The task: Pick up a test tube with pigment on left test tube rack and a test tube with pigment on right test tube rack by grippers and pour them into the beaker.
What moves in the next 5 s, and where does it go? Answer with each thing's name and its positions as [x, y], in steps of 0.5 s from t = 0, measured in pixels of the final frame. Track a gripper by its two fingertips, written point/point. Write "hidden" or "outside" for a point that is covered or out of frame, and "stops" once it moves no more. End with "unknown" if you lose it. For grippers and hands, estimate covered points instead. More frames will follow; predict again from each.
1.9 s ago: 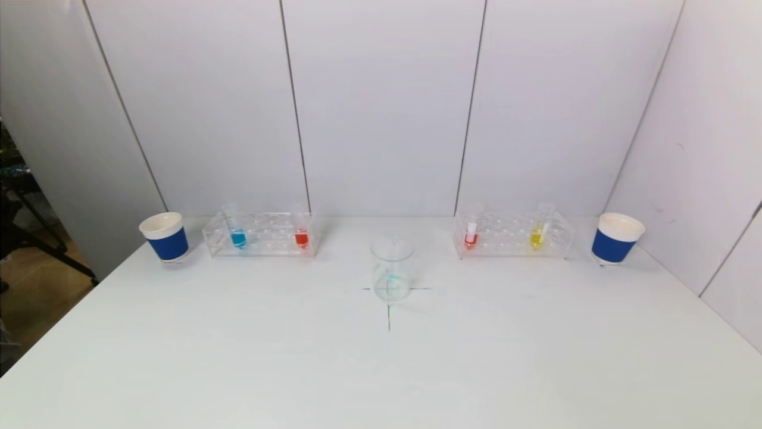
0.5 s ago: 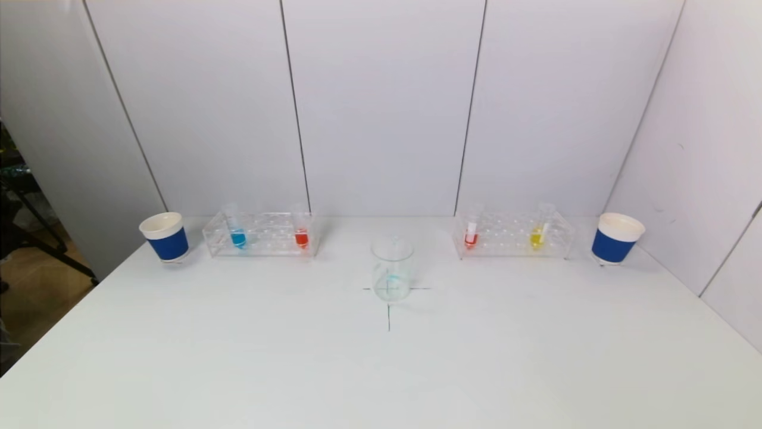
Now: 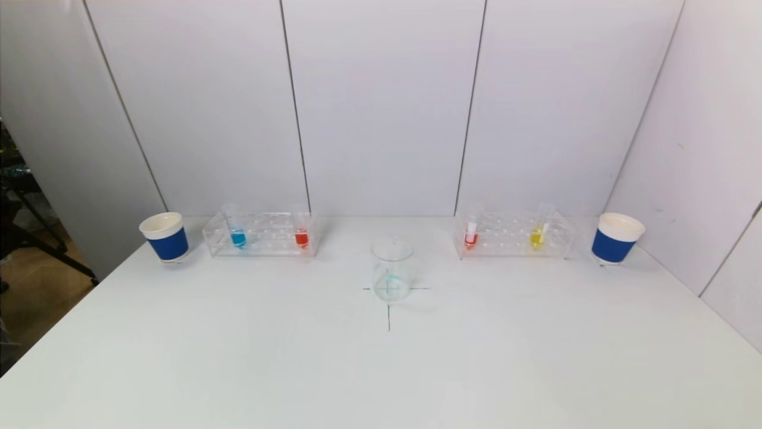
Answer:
robot's left gripper: outside outside/[85, 216] [115, 212]/[183, 212] [173, 223]/[226, 224] [182, 230]/[231, 231] [192, 219]/[238, 221] [198, 216]/[242, 218] [200, 217]/[244, 219] [200, 209]/[244, 211] [203, 207]/[244, 208] [219, 206]/[232, 207]

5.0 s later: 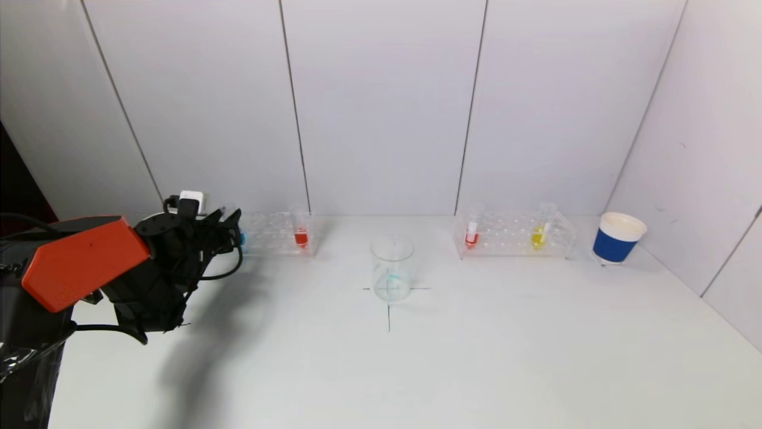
test tube with blue pigment: [235, 228] [234, 228] [233, 226] [228, 215] [214, 192] [215, 160] [248, 135] [301, 138] [338, 172] [351, 200] [366, 208]
robot's left gripper: [219, 206]/[232, 207] [221, 206]/[231, 206] [220, 205]/[230, 206] [212, 195]/[222, 196] [200, 171]/[210, 172] [192, 138]/[204, 139] [234, 102]/[247, 105] [301, 96]/[312, 104] [342, 149]/[350, 161] [364, 184]/[368, 197] [379, 193]/[381, 206]

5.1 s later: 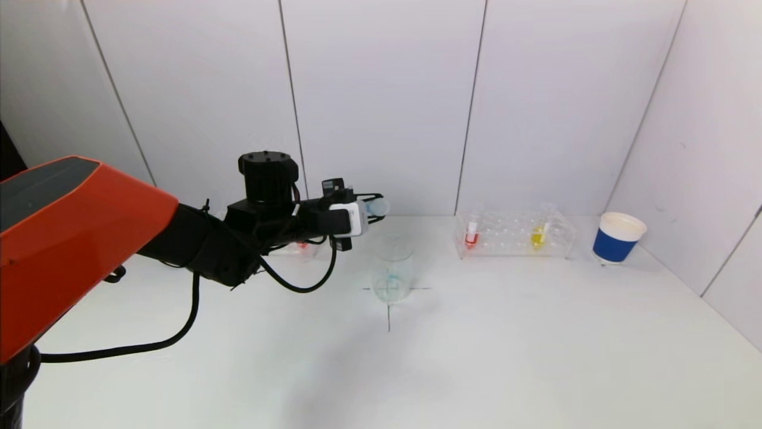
test tube with blue pigment: [368, 209] [371, 213] [371, 216] [370, 217] [371, 213] [373, 209] [376, 205] [380, 199] [383, 191] [380, 183] [377, 176]
robot's left gripper: [380, 193]/[382, 206] [382, 200]/[383, 213] [383, 208]/[383, 219] [384, 211]/[383, 222] [382, 206]/[382, 217] [386, 201]/[385, 211] [387, 198]/[386, 208] [390, 193]/[388, 203] [394, 188]/[391, 196] [395, 183]/[392, 191] [388, 169]/[385, 179]

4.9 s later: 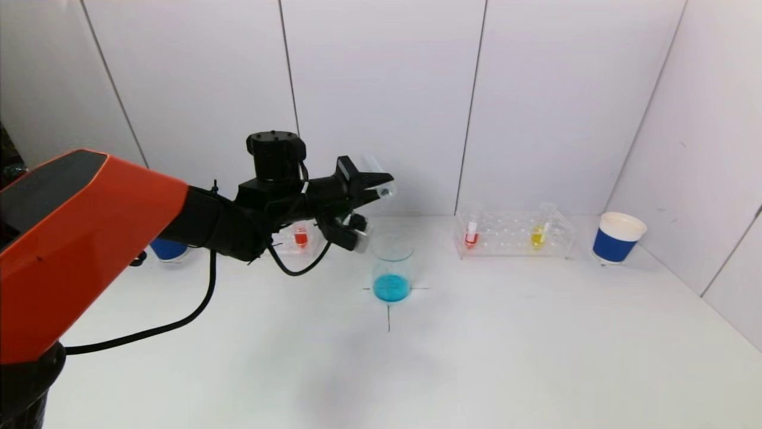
robot's left gripper: [390, 173]/[387, 183] [341, 105]/[344, 120] [239, 31]/[254, 44] [142, 15]/[163, 19] [63, 41]/[84, 41] [71, 102]/[88, 100] [109, 143]/[123, 141] [131, 171]/[144, 169] [141, 190]/[153, 188] stops

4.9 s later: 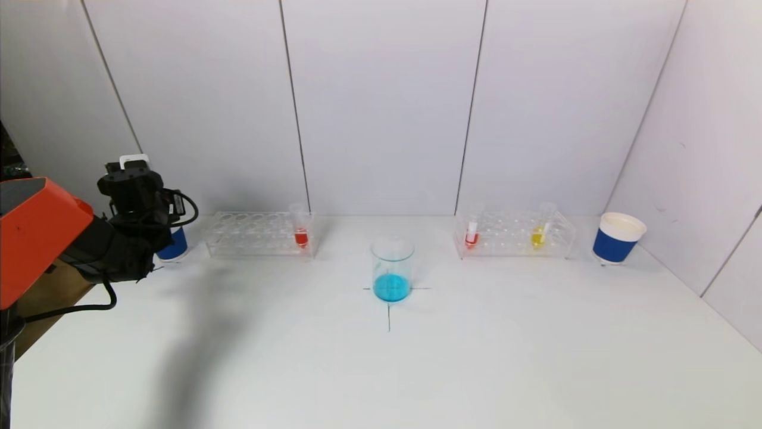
robot's left gripper: [141, 191]/[155, 189] [125, 193]/[168, 184] [101, 163]/[160, 154] outside/[81, 71] outside outside outside outside outside stops

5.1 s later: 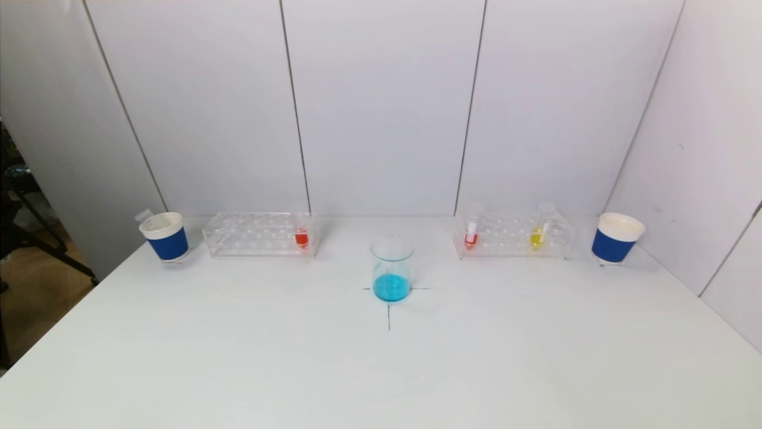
robot's right gripper: outside outside outside [656, 188]/[735, 190] [598, 185]/[662, 187] [567, 194]/[623, 198] [550, 205]/[602, 208] [546, 209]/[596, 211] [544, 206]/[593, 209] [537, 204]/[585, 207] [534, 202]/[581, 206]

